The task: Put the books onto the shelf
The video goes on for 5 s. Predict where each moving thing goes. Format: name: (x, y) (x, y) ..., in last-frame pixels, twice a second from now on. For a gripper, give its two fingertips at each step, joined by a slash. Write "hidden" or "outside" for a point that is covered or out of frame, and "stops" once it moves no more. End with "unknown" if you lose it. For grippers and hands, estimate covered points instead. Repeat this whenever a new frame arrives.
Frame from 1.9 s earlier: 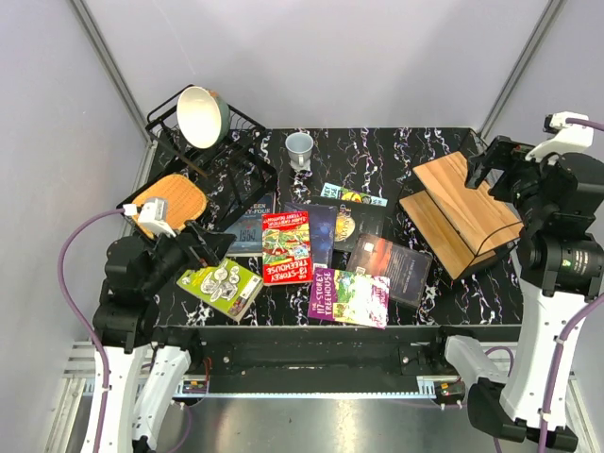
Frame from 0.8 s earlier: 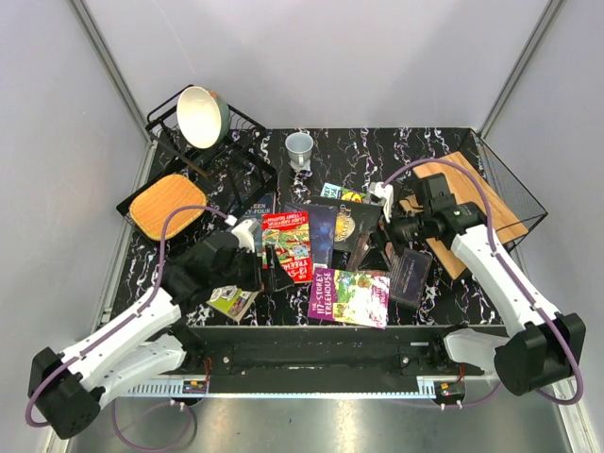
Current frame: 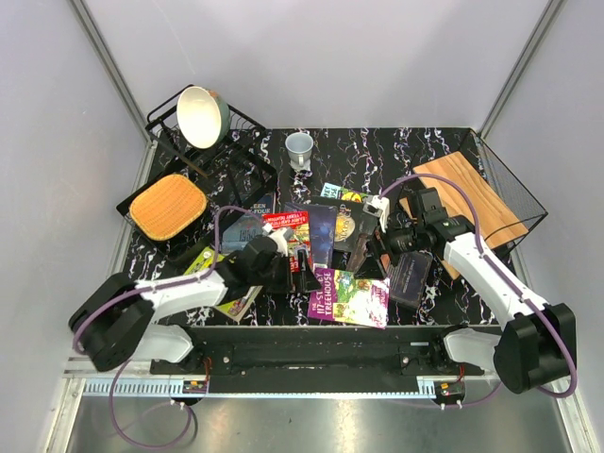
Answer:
purple Treehouse book: (348, 297) (359, 303) (362, 304) (363, 305) (364, 309) (355, 283) (354, 289) (347, 260) (339, 228) (337, 214) (340, 215)
robot's left gripper: (298, 286)/(321, 285) (321, 301)/(340, 299) (320, 294)/(340, 292) (309, 300)/(329, 299) (325, 298)/(336, 298) (294, 265)/(315, 272) (312, 273)/(326, 285) (326, 274)/(327, 275) (313, 235)/(315, 231) (327, 222)/(328, 216) (323, 225)/(325, 208)
robot's right gripper: (354, 275)/(363, 256) (354, 276)/(363, 257) (361, 292)/(367, 270) (361, 294)/(367, 276) (361, 289)/(361, 289) (353, 262)/(353, 262) (351, 269)/(351, 269) (351, 257)/(351, 255) (361, 242)/(361, 202) (357, 234)/(357, 208) (355, 224)/(355, 217)

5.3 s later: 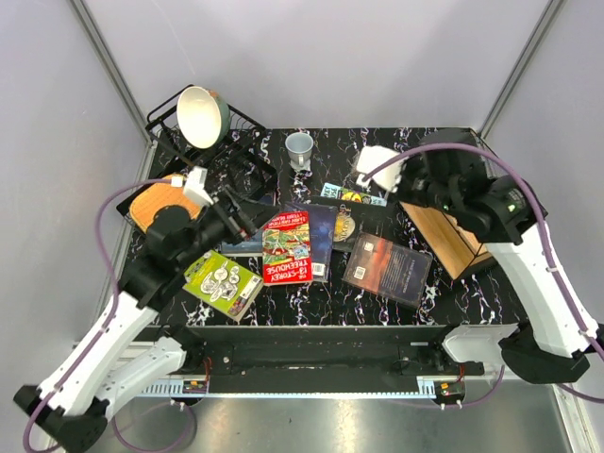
purple Treehouse book: hidden hidden hidden hidden (466, 201) (473, 195) stops
robot's left gripper: (263, 217)/(280, 207) (243, 246)/(268, 240) (242, 249)/(266, 244) (244, 254)/(268, 248) (244, 254)/(267, 249) (245, 255)/(268, 250) (247, 256)/(270, 251) (254, 259)/(277, 256) (254, 261)/(279, 256) (259, 265)/(283, 258) (278, 258)/(279, 257)
robot's right gripper: (400, 181)/(402, 173) (465, 173)/(470, 167) (450, 189)/(464, 175) (432, 202)/(451, 185) (424, 200)/(444, 184) (440, 194)/(460, 182) (447, 192)/(467, 180) (406, 192)/(429, 176) (336, 243)/(343, 237) (325, 245)/(334, 247) (325, 245)/(334, 246)

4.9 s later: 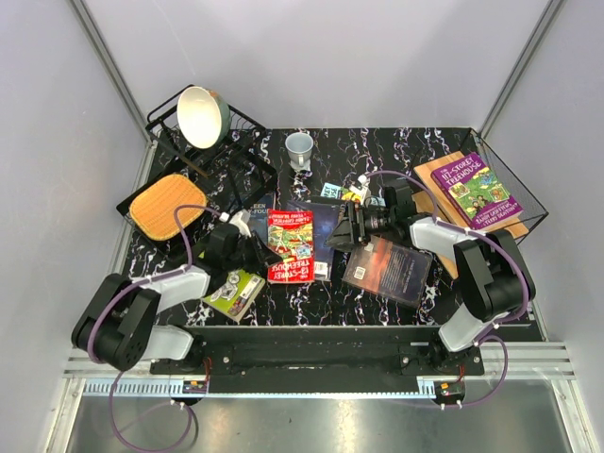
red Treehouse book: (291, 246) (284, 235) (283, 211) (326, 180) (370, 148) (413, 117) hidden hidden (470, 189) (474, 190) (478, 189)
robot's left gripper: (277, 259)/(280, 258) (275, 249)/(276, 249) (276, 230)/(276, 229) (297, 218)/(298, 219) (318, 217)/(319, 217) (251, 220)/(275, 225) (242, 245)/(269, 250) (239, 249)/(265, 255) stops
robot's right gripper: (324, 244)/(333, 246) (329, 242)/(337, 234) (335, 222)/(341, 203) (335, 214)/(341, 198) (339, 207)/(340, 206) (441, 142)/(445, 138) (498, 163)/(502, 159) (490, 189)/(495, 184) (473, 208)/(488, 193) (462, 210)/(481, 193) (460, 204)/(480, 190)

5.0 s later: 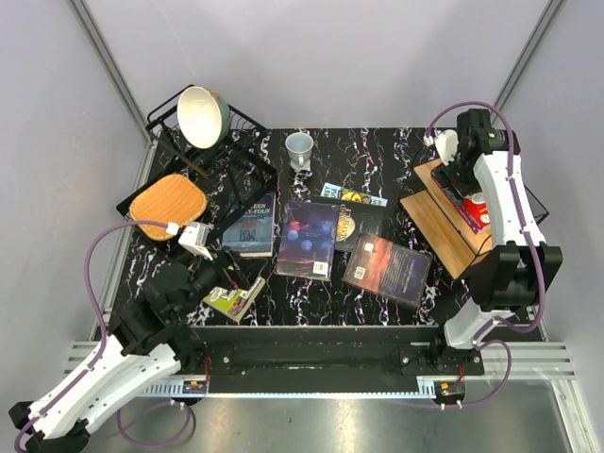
dark blue-violet book: (308, 240) (308, 240) (308, 240) (308, 240) (308, 240) (308, 240) (315, 223) (326, 200) hidden hidden hidden
robot's left gripper: (240, 253)/(265, 258) (240, 253)/(265, 258) (240, 253)/(266, 258) (258, 255)/(284, 258) (266, 254)/(292, 252) (272, 254)/(296, 251) (283, 259)/(296, 257) (260, 232)/(285, 231) (233, 251)/(260, 252) stops
robot's right gripper: (460, 204)/(480, 190) (459, 202)/(480, 189) (457, 197)/(479, 185) (398, 202)/(416, 192) (338, 233)/(350, 234) (324, 244)/(340, 249) (319, 248)/(327, 251) (339, 211)/(340, 209) (425, 156)/(428, 152) (483, 161)/(486, 158) (482, 184)/(486, 180)

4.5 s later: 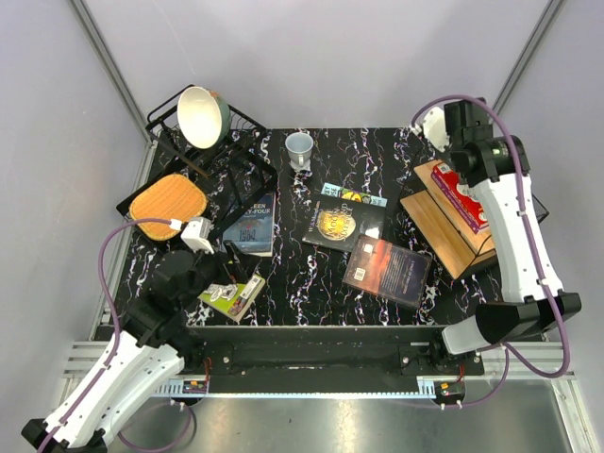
robot's right gripper: (482, 164)/(485, 161) (482, 186)/(486, 181) (463, 207)/(476, 192) (451, 212)/(469, 192) (453, 205)/(474, 188) (455, 205)/(480, 186) (453, 200)/(479, 183) (454, 200)/(481, 182) (459, 208)/(482, 191) (458, 206)/(481, 189) (457, 201)/(485, 181)

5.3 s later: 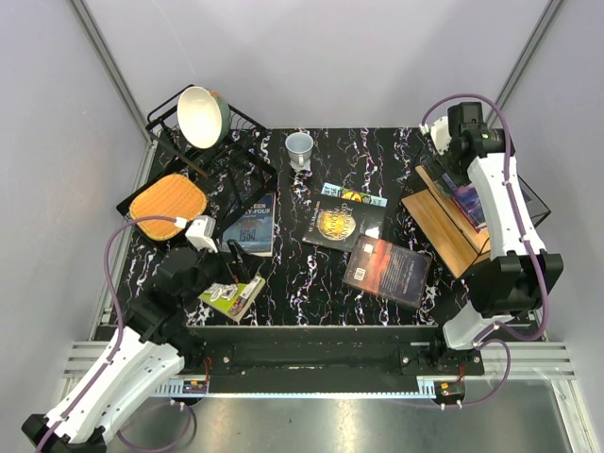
dark book with orange sunset band: (387, 270) (387, 270) (387, 270) (386, 273) (369, 282) (345, 284) (327, 271) (318, 255) (325, 249) (373, 203) (415, 157)
black book with golden moon: (344, 225) (344, 225) (344, 225) (343, 225) (337, 231) (330, 238) stops
robot's left gripper: (236, 256)/(262, 257) (266, 257)/(286, 257) (295, 279)/(313, 276) (298, 276)/(316, 274) (304, 266)/(321, 271) (320, 277)/(332, 286) (315, 280)/(317, 281) (305, 251)/(306, 247) (319, 244)/(319, 239) (265, 215)/(269, 205) (231, 242)/(254, 241)
robot's right gripper: (452, 193)/(483, 173) (401, 230)/(417, 205) (377, 248)/(389, 232) (377, 257)/(379, 254) (377, 256)/(377, 254) (337, 268)/(336, 266) (339, 270)/(334, 250) (345, 267)/(340, 233) (335, 257)/(336, 236) (381, 197)/(383, 190) (458, 142)/(463, 137)

